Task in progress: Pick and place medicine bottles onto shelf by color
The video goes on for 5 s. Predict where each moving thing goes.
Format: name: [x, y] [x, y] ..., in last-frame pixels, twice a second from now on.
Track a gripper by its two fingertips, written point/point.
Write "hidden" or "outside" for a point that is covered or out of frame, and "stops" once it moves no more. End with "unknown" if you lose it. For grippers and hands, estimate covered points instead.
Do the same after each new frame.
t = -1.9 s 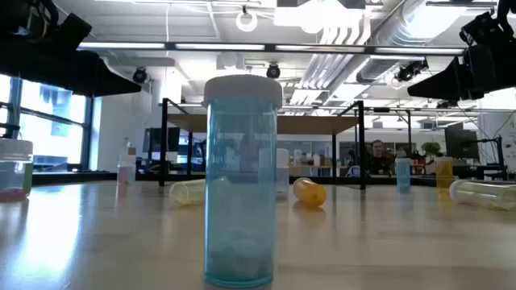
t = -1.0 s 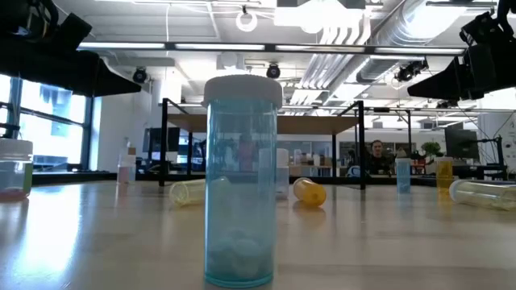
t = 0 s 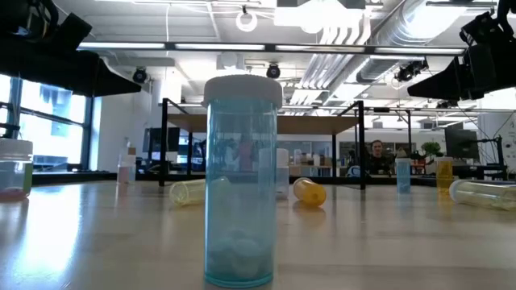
robot's right gripper: [406, 92]/[408, 94] [406, 92]/[408, 94] [407, 92]/[408, 94] [406, 92]/[408, 95] [406, 92]/[408, 94] [404, 77]/[406, 81] [406, 43]/[407, 53] outside [413, 10]/[420, 19] [409, 38]/[418, 54] [393, 42]/[402, 55]

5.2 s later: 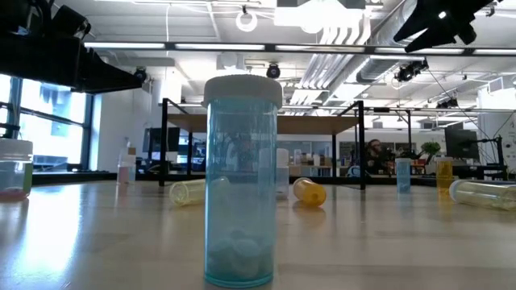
small amber pill bottle: [444, 175] [444, 175] [444, 175] [444, 175] [444, 175] [444, 175] [444, 175] [434, 160] [410, 123] [376, 75] [356, 50]
robot's right gripper: [395, 44]/[405, 53] [416, 90]/[431, 97] [424, 120]/[445, 126] [429, 144]/[453, 145] [430, 159]/[454, 156] [433, 168]/[453, 163] [437, 168]/[450, 165] [435, 161]/[444, 159] [402, 114]/[411, 112] [371, 69]/[379, 69] [352, 46]/[359, 47]

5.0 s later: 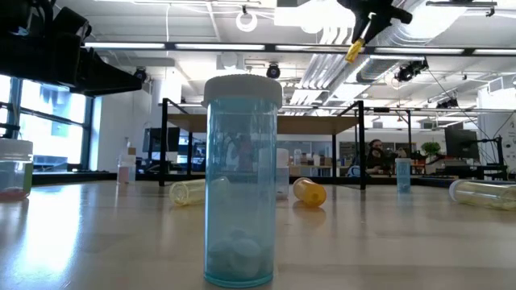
small amber pill bottle: [356, 50] [335, 64] [326, 82] [317, 99] [314, 108] stops
robot's left gripper: [142, 86]/[141, 83] [141, 88]/[141, 86] [141, 88]/[141, 86] [141, 88]/[141, 86] [141, 88]/[141, 86] [141, 88]/[141, 86] [141, 88]/[141, 86] [141, 85]/[138, 79] [130, 67]/[120, 55] [92, 44]/[67, 16] [78, 4]/outside
robot's right gripper: [352, 46]/[359, 47] [332, 63]/[338, 64] [317, 91]/[322, 91] [311, 101]/[316, 101] [310, 109]/[315, 109] [309, 109]/[317, 108] [309, 101]/[317, 101] [305, 70]/[313, 71] [301, 55]/[306, 57] stops

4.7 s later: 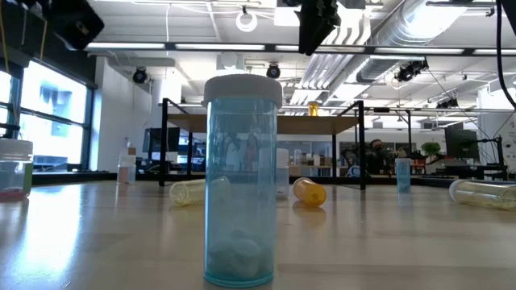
clear bottle with white cap: [10, 170] [10, 170] [10, 170] [10, 170] [11, 170] [12, 170] [13, 170] [26, 164] [101, 117] [173, 78] [197, 77]
robot's left gripper: [87, 9]/outside [70, 37]/[41, 10] [37, 80]/[6, 62] [12, 92]/outside [23, 115]/outside [25, 139]/[9, 140] [23, 151]/[7, 154] [16, 151]/[1, 153] [100, 107]/[92, 102] [181, 64]/[183, 62] [194, 69]/[199, 68]

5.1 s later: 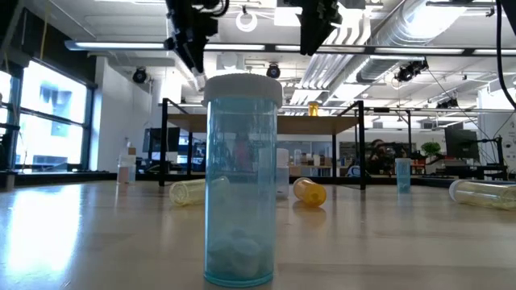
clear bottle with white cap: [199, 79] [202, 100] [204, 109] stops
robot's left gripper: [194, 74]/[199, 73] [197, 96]/[201, 95] [199, 106]/[204, 105] [199, 109]/[204, 108] [202, 102]/[208, 100] [209, 72]/[214, 67] [207, 49]/[211, 42] [181, 60]/[184, 53] [158, 71]/[160, 63] [153, 83]/[155, 74] [159, 87]/[158, 76]
robot's right gripper: [304, 56]/[310, 57] [304, 56]/[310, 57] [304, 56]/[310, 57] [304, 56]/[310, 57] [304, 56]/[310, 57] [306, 56]/[312, 57] [314, 48]/[318, 49] [327, 69]/[329, 68] [343, 97]/[342, 94] [361, 70]/[357, 69] [368, 51]/[367, 55]

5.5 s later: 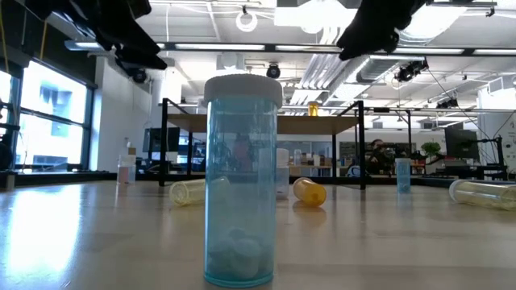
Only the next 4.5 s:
robot's left gripper: [165, 66]/[159, 52] [165, 57]/[156, 42] [163, 52]/[151, 36] [164, 62]/[154, 47] [169, 65]/[160, 49] [153, 47]/[138, 22] [149, 41]/[134, 14] [147, 36]/[130, 8] [150, 37]/[135, 11] [150, 38]/[135, 11]
robot's right gripper: [337, 51]/[340, 62] [314, 79]/[319, 90] [302, 108]/[305, 118] [310, 112]/[313, 128] [321, 34]/[305, 67] outside/[279, 32] outside/[218, 24] outside/[213, 48] outside/[231, 68] [251, 73]/[230, 117]

